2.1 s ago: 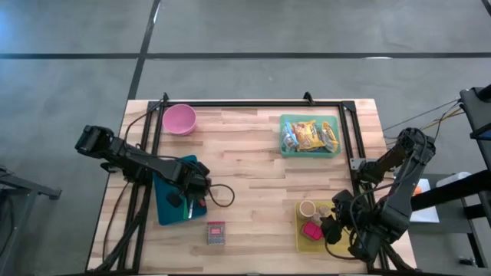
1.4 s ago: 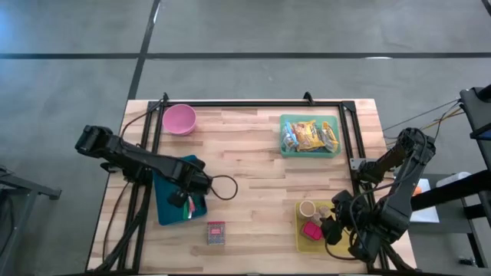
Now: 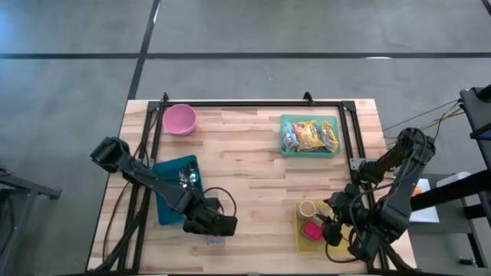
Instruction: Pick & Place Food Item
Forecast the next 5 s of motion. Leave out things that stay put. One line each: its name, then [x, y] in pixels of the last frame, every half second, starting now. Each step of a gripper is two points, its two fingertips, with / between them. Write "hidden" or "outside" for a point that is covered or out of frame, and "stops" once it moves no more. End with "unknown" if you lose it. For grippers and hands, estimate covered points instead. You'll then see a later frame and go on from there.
robot's left gripper: [213, 234]/[228, 235] [208, 230]/[224, 232] [213, 225]/[228, 225] [211, 226]/[227, 226] [209, 225]/[229, 227] [212, 232]/[230, 232] [207, 234]/[225, 233] [210, 237]/[228, 237] [204, 242]/[222, 242] [206, 239]/[224, 239] [209, 239]/[224, 239]

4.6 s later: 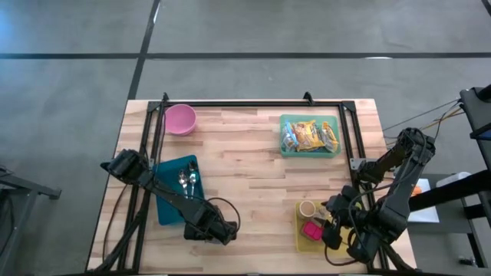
pink-lidded spice container: [216, 233] [220, 235] [252, 248] [259, 254] [259, 257] [259, 258] [259, 258] [257, 259] [255, 254] [253, 251] [248, 252]
robot's left gripper: [207, 238]/[224, 239] [212, 240]/[226, 242] [248, 256]/[257, 259] [257, 262]/[262, 266] [257, 265]/[260, 270] [258, 265]/[260, 270] [259, 266]/[260, 270] [256, 269]/[256, 273] [255, 261]/[254, 265] [253, 259]/[250, 262] [248, 262]/[243, 264]
robot's right gripper: [315, 218]/[321, 204] [315, 218]/[321, 205] [311, 231]/[311, 215] [301, 237]/[300, 219] [298, 244]/[295, 225] [296, 244]/[294, 226] [294, 249]/[291, 228] [293, 251]/[290, 222] [284, 243]/[283, 214] [288, 265]/[277, 234] [276, 259]/[266, 230]

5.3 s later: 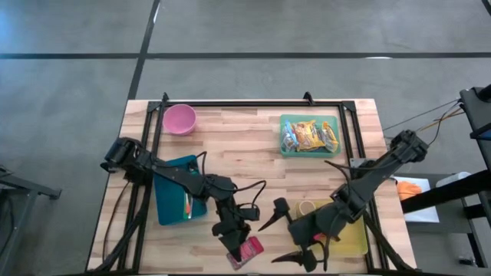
pink-lidded spice container: [245, 252] [244, 246] [245, 244] [247, 242] [249, 241] [252, 242] [255, 242] [277, 239] [300, 225] [322, 211] [336, 213]
robot's left gripper: [244, 261]/[239, 263] [245, 254]/[239, 255] [245, 252]/[239, 253] [248, 250]/[241, 251] [251, 247]/[244, 249] [253, 246]/[249, 247] [254, 245]/[250, 245] [247, 243]/[240, 243] [232, 210]/[237, 216] [213, 195]/[220, 192] [212, 196]/[219, 193]
robot's right gripper: [273, 261]/[260, 233] [263, 259]/[251, 230] [257, 255]/[244, 227] [255, 254]/[244, 226] [252, 246]/[246, 231] [256, 250]/[250, 235] [262, 253]/[256, 238] [277, 254]/[273, 240] [298, 232]/[298, 220] [326, 207]/[331, 197] [346, 211]/[353, 203]

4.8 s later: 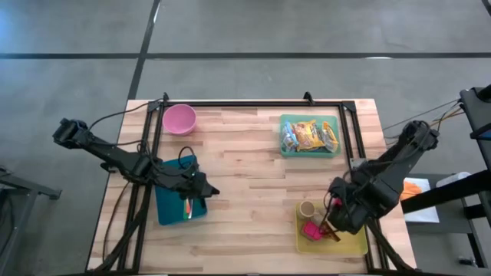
robot's left gripper: [211, 196]/[219, 193] [212, 196]/[219, 193] [212, 196]/[220, 193] [211, 196]/[219, 193] [211, 196]/[219, 193] [210, 198]/[218, 196] [222, 183]/[221, 193] [205, 158]/[202, 173] [203, 147]/[197, 163] [203, 145]/[198, 160] [205, 152]/[201, 169]
robot's right gripper: [336, 208]/[342, 199] [342, 218]/[349, 210] [337, 218]/[344, 210] [334, 222]/[345, 210] [336, 226]/[347, 211] [342, 217]/[350, 205] [326, 201]/[327, 200] [323, 189]/[323, 188] [326, 164]/[326, 163] [317, 176]/[317, 176] [313, 170]/[312, 169]

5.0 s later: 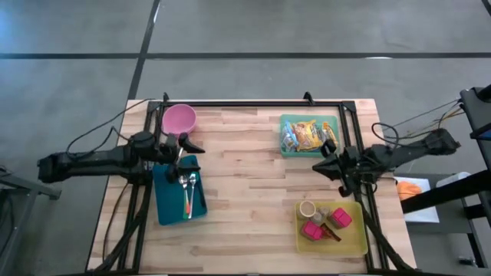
robot's left gripper: [205, 152]/[201, 169] [204, 160]/[199, 176] [204, 162]/[200, 178] [204, 161]/[199, 178] [197, 157]/[191, 175] [191, 156]/[185, 174] [191, 155]/[185, 174] [195, 159]/[189, 177] stops
robot's right gripper: [313, 170]/[312, 169] [307, 167]/[307, 167] [308, 167]/[308, 166] [307, 167]/[306, 166] [314, 162]/[314, 161] [323, 149]/[323, 148] [329, 150]/[329, 150] [327, 151]/[327, 150] stops

